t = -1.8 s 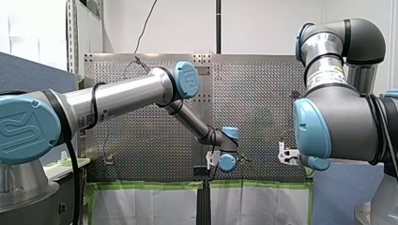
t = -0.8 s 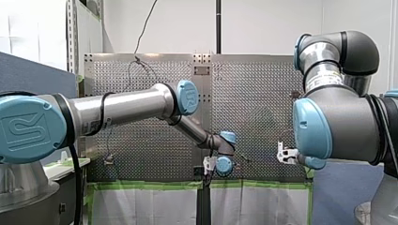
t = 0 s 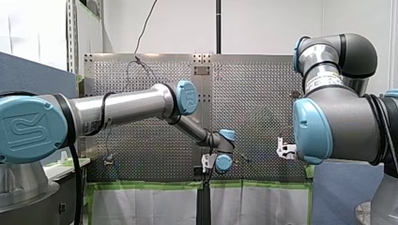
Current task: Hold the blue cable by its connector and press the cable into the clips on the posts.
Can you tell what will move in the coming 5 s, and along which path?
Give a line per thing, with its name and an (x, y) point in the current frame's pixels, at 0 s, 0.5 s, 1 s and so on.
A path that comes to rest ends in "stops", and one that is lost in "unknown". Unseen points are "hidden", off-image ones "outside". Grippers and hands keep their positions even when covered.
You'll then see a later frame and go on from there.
robot's left gripper: (226, 159) (231, 159) (231, 161) (234, 156) (229, 163) (246, 163) (249, 162) (247, 162) (244, 163) (245, 162) (246, 147)

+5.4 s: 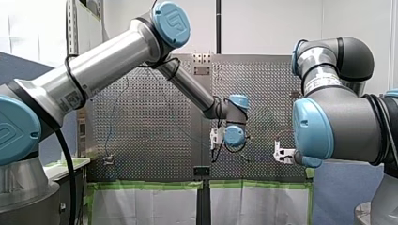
blue cable: (177, 124) (177, 124) (177, 124) (177, 124) (177, 124) (177, 124) (177, 123) (178, 120) (179, 118) stops
robot's left gripper: (241, 137) (233, 130) (226, 123) (219, 115) (210, 106) (200, 100) (190, 94) (185, 104) (176, 131) stops
robot's right gripper: (282, 154) (281, 154) (279, 154) (278, 154) (279, 154) (280, 154) (283, 143) (280, 138) (272, 123) stops

